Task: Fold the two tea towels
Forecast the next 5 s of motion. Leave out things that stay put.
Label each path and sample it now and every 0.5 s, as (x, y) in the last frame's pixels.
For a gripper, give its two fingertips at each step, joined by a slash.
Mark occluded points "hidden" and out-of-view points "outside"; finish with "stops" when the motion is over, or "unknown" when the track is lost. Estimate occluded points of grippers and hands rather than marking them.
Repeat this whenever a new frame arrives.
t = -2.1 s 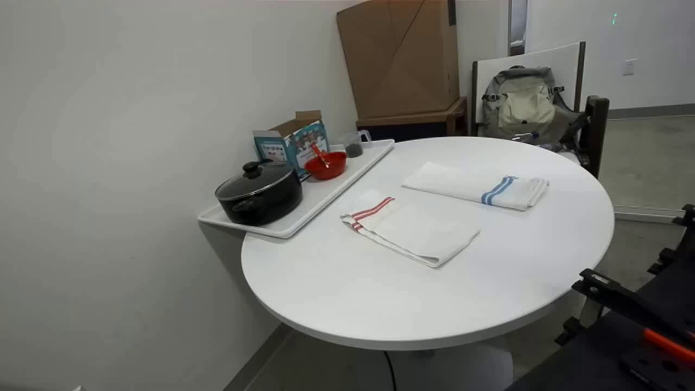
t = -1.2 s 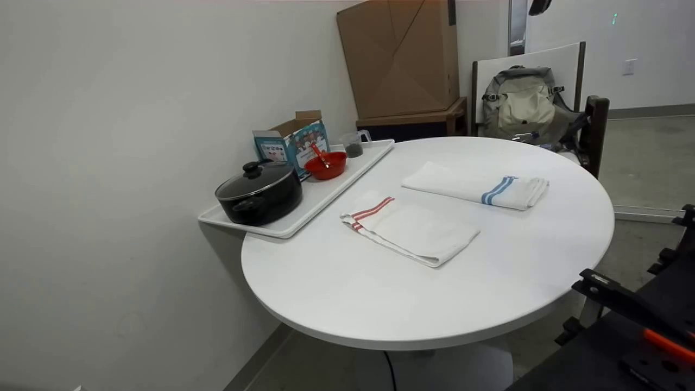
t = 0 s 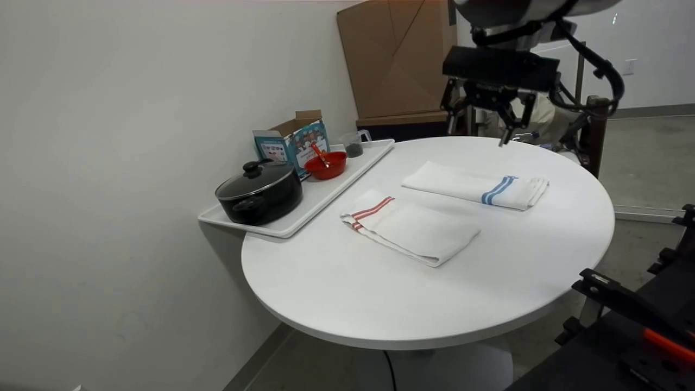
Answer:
white tea towel with red stripes: (410, 228) (410, 228) (410, 228) (410, 228) (410, 228) (410, 228) (410, 228) (412, 231) (417, 231) (415, 220) (413, 206)
gripper: (497, 144)/(452, 132) (518, 169)/(470, 158) (513, 181)/(465, 170) (506, 209)/(457, 198) (496, 223)/(449, 213) (487, 233)/(444, 224) (473, 238)/(454, 234) (468, 241)/(467, 240) (479, 226)/(479, 226) (465, 192)/(464, 192) (448, 156)/(447, 156)

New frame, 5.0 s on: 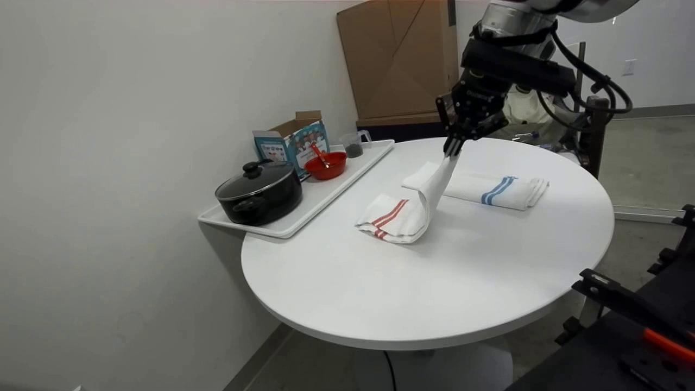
white tea towel with red stripes: (413, 206) (418, 193) (425, 189) (433, 188) (441, 188) (438, 193) (432, 199) (427, 203) stops
gripper: (448, 156)/(447, 156) (442, 133)/(441, 132) (444, 107)/(444, 107) (451, 107)/(451, 107) (465, 118)/(464, 118) (445, 140)/(445, 140) (414, 167)/(413, 167) (400, 181)/(400, 181) (401, 184)/(400, 184) (405, 187)/(385, 187) (456, 157)/(423, 148)

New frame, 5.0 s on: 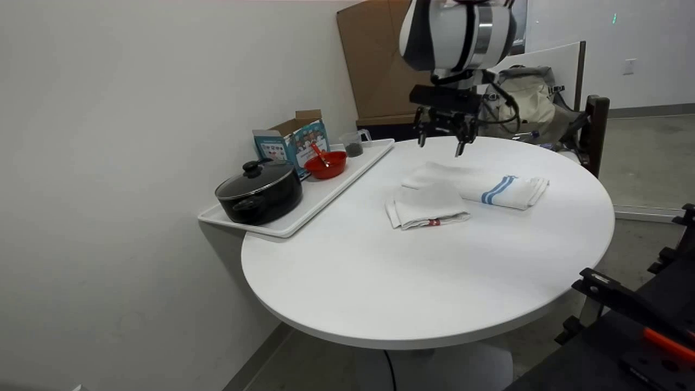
white tea towel with blue stripes: (476, 186) (476, 186) (476, 186) (476, 186) (476, 186) (477, 186) (487, 175) (502, 168) (506, 162) (508, 155) (498, 150)
gripper: (456, 157)/(423, 148) (539, 147)/(504, 137) (570, 171)/(531, 161) (563, 184)/(522, 175) (558, 191)/(523, 184) (544, 193)/(534, 191) (543, 164)/(540, 163) (564, 147)/(561, 146) (562, 133)/(559, 132) (555, 116)/(552, 115) (519, 103)/(516, 102)

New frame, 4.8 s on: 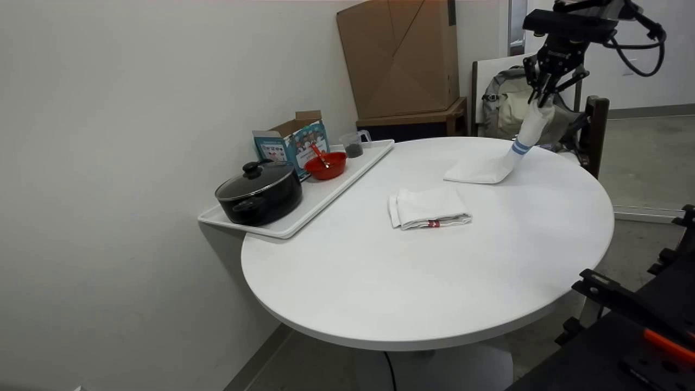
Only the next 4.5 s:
white tea towel with blue stripes: (507, 151) (484, 149) (462, 148) (458, 150) (452, 152) (448, 156) (445, 160) stops
gripper: (537, 109)/(534, 108) (493, 100)/(490, 99) (476, 108)/(474, 107) (463, 115)/(461, 114) (450, 120)/(448, 119) (441, 134)/(439, 133) (432, 147)/(430, 146) (433, 155)/(421, 151) (441, 154)/(417, 148) (467, 136)/(437, 134)

